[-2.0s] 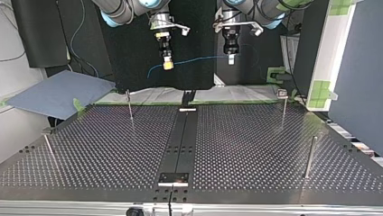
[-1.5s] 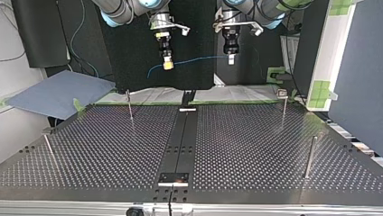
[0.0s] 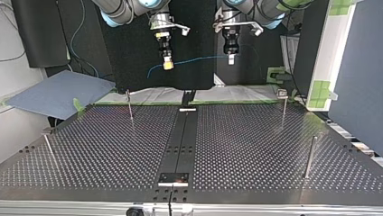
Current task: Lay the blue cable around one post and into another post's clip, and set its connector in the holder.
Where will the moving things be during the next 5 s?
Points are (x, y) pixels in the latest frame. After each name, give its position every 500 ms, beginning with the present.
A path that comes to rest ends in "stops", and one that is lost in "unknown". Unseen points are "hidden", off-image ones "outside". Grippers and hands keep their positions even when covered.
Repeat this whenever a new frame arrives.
blue cable: (195, 59) (195, 59) (195, 59) (195, 59) (194, 56) (193, 54) (192, 54) (192, 62) (193, 70) (199, 82) (212, 88)
robot's left gripper: (231, 63) (231, 63) (231, 63) (229, 61) (229, 61) (229, 61) (226, 63) (231, 66) (241, 74) (252, 85) (278, 100)
robot's right gripper: (168, 65) (168, 65) (168, 65) (168, 66) (169, 64) (165, 56) (164, 59) (160, 64) (159, 76) (157, 88) (162, 97)

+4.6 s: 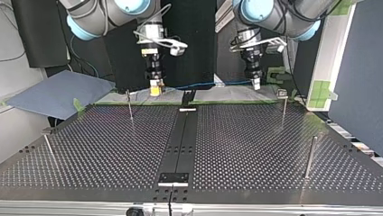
blue cable: (200, 85) (215, 89) (229, 94) (239, 103) (247, 113) (255, 120) (263, 125) (267, 131) (262, 134) (257, 136) (252, 139)
robot's left gripper: (256, 88) (283, 103) (305, 113) (320, 121) (329, 139) (352, 150) (364, 159) (366, 169) (348, 165) (341, 163) (337, 161)
robot's right gripper: (157, 90) (165, 97) (174, 99) (178, 109) (187, 115) (197, 117) (199, 121) (202, 129) (203, 136) stops

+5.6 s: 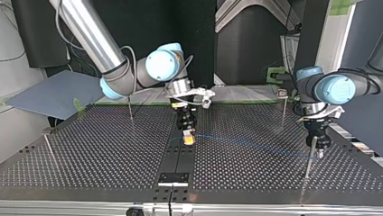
blue cable: (245, 143) (245, 139) (244, 137) (240, 136) (235, 137) (226, 136) (217, 133) (214, 125) (214, 117) (215, 110) (214, 107)
robot's left gripper: (320, 156) (319, 155) (320, 153) (319, 153) (319, 153) (319, 153) (317, 153) (316, 153) (316, 152) stops
robot's right gripper: (190, 137) (184, 129) (182, 124) (173, 119) (155, 116) (134, 110) (115, 103) (94, 90) (93, 78) (105, 64) (109, 58)

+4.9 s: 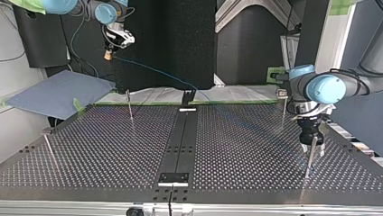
blue cable: (214, 105) (215, 114) (215, 123) (219, 118) (220, 116) (220, 116) (225, 115) (229, 114) (231, 115) stops
robot's left gripper: (314, 153) (312, 153) (309, 152) (306, 152) (304, 152) (303, 152) (304, 151) (307, 142) (322, 122) (341, 133) (372, 144)
robot's right gripper: (110, 55) (106, 69) (102, 80) (109, 80) (112, 81) (109, 81) (110, 82) (115, 81) stops

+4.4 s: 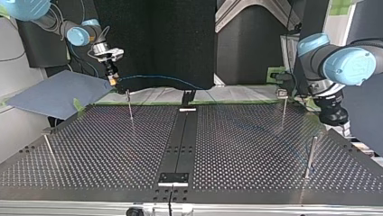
robot's left gripper: (337, 130) (367, 141) outside (347, 130) (336, 117) (328, 108) (330, 102) stops

